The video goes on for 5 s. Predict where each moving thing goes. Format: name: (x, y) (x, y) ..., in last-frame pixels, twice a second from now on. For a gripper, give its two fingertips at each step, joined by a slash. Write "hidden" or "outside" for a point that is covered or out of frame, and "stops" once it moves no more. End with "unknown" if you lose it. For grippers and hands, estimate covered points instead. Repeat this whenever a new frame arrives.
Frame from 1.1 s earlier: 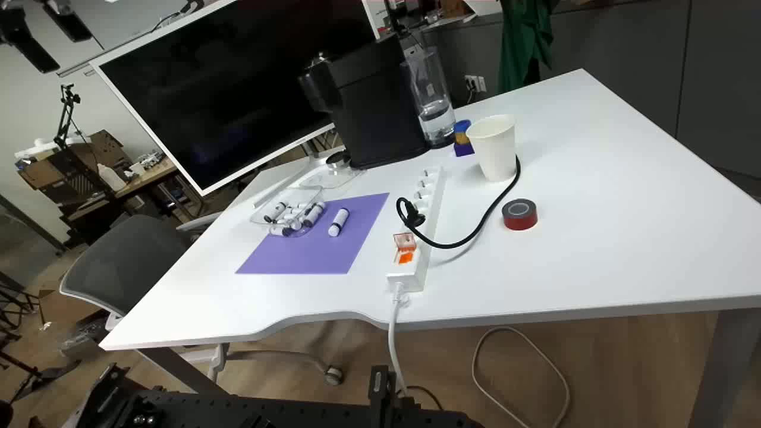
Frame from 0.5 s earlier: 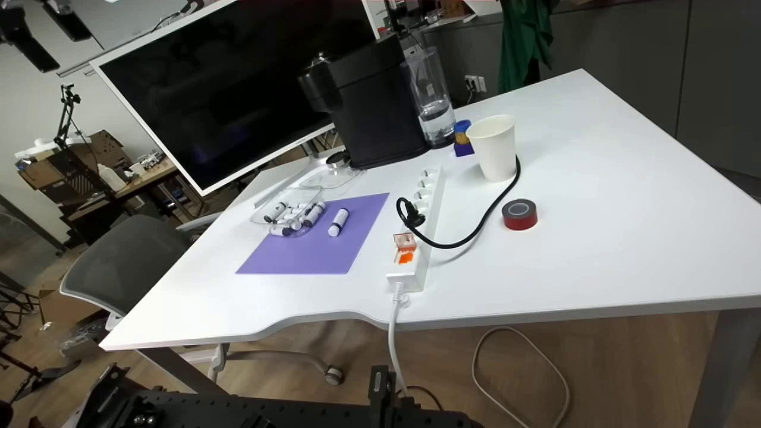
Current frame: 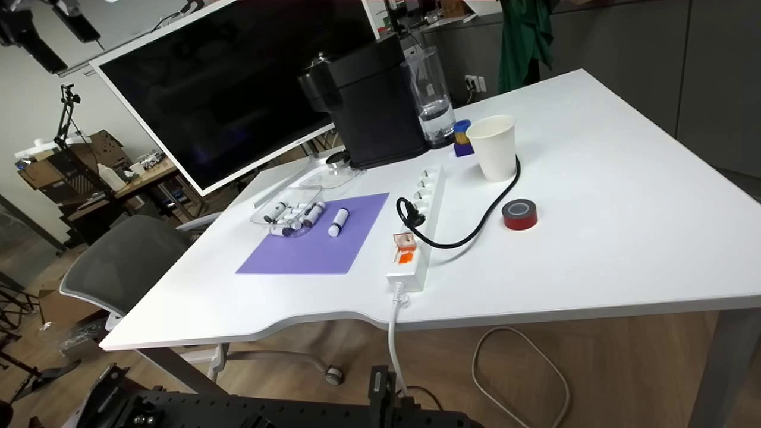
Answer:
gripper: (92, 38)/(62, 67) (178, 67)/(141, 95) (270, 92)/(230, 119) (283, 101)/(242, 128) (328, 153)/(303, 165) (355, 206)/(354, 206) (375, 219)/(374, 219) (378, 223)/(378, 223) (389, 239)/(389, 239) (400, 253)/(399, 253) (406, 259)/(406, 259)

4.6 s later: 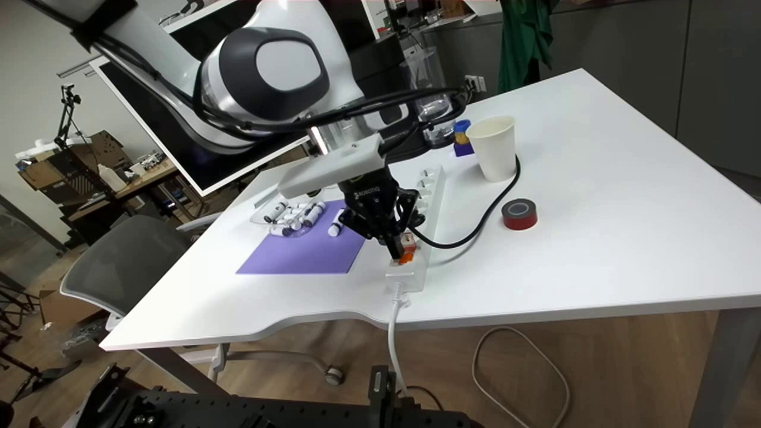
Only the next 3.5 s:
gripper: (402, 255)/(401, 255) (406, 258)/(406, 258) (411, 254)/(410, 254) (417, 257)/(416, 257) (424, 262)/(423, 262) (403, 264)/(403, 264) (365, 242)/(356, 243) (355, 225)/(310, 230)

